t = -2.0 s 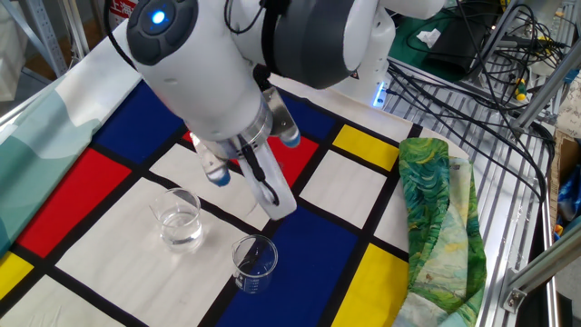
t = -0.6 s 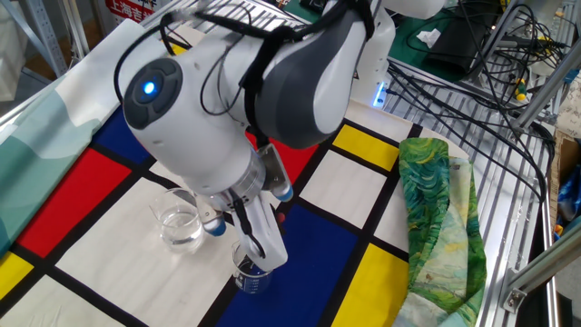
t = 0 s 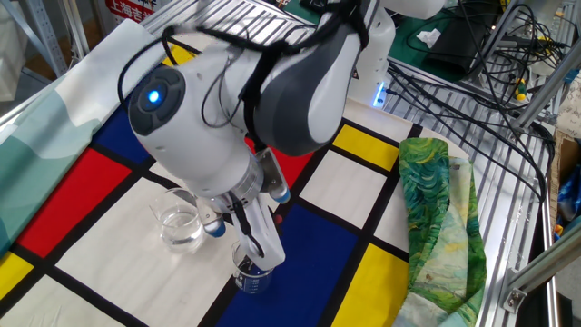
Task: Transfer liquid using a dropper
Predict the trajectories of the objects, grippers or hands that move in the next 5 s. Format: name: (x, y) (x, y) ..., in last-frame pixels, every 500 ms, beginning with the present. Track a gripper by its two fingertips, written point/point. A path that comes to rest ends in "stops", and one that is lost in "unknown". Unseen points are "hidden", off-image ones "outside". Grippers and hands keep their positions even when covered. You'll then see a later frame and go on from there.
glass dropper with red bulb: (260, 239) (258, 240) (257, 241) (257, 243) (257, 244) (268, 263) (268, 256) (267, 257) (268, 255) (269, 260) (268, 256)
gripper: (276, 230)/(277, 232) (274, 229)/(274, 232) (272, 230)/(273, 232) (271, 231)/(272, 233) (270, 232)/(271, 234) (270, 232)/(271, 234) (265, 220)/(277, 247) (268, 209)/(284, 249) (276, 201)/(288, 243) stops

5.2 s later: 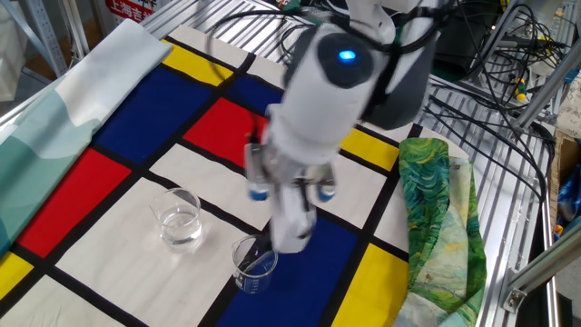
gripper: (266, 202)/(272, 245) (231, 205)/(235, 249) (229, 206)/(231, 250) (230, 207)/(234, 251) (227, 208)/(237, 251) (241, 210)/(252, 254) (281, 218)/(289, 262) (292, 224)/(300, 268) (292, 226)/(299, 271) (289, 227)/(297, 272) (287, 229)/(295, 274)

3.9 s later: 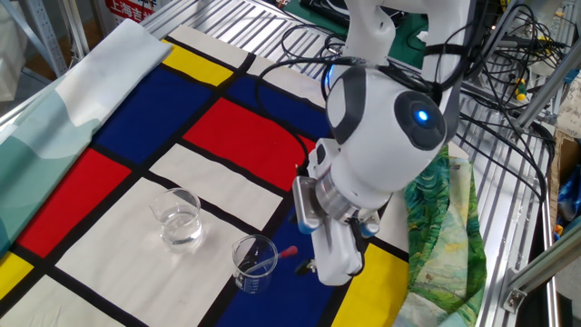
glass dropper with red bulb: (271, 261) (271, 260) (271, 260) (271, 259) (271, 259) (271, 258) (271, 249) (271, 237) (271, 228) (271, 227) (271, 220)
gripper: (292, 225)/(300, 270) (290, 227)/(297, 272) (287, 229)/(295, 274) (287, 229)/(295, 274) (287, 229)/(295, 274) (287, 229)/(295, 274) (290, 248)/(290, 248) (289, 227)/(289, 227) (290, 211)/(290, 211) (291, 208)/(291, 208) (285, 200)/(285, 200)

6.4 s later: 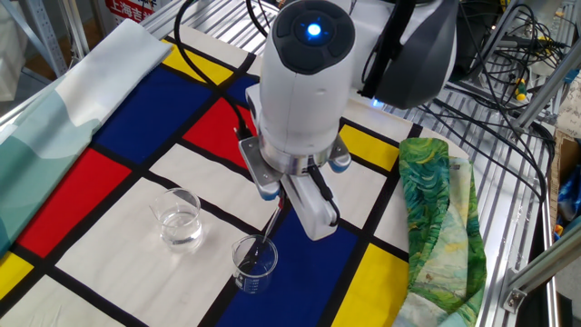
glass dropper with red bulb: (273, 220) (273, 229) (271, 242) (259, 246) (259, 247) (260, 250) (261, 254) (263, 257) (264, 261) (266, 265) (267, 267)
gripper: (286, 201)/(286, 201) (287, 214)/(287, 214) (284, 225)/(285, 226) (271, 231)/(271, 231) (272, 231)/(272, 231) (277, 233)/(277, 233) (279, 235)/(279, 235) (279, 235)/(279, 236) (279, 235)/(279, 236) (279, 235)/(279, 236) (270, 215)/(289, 257)

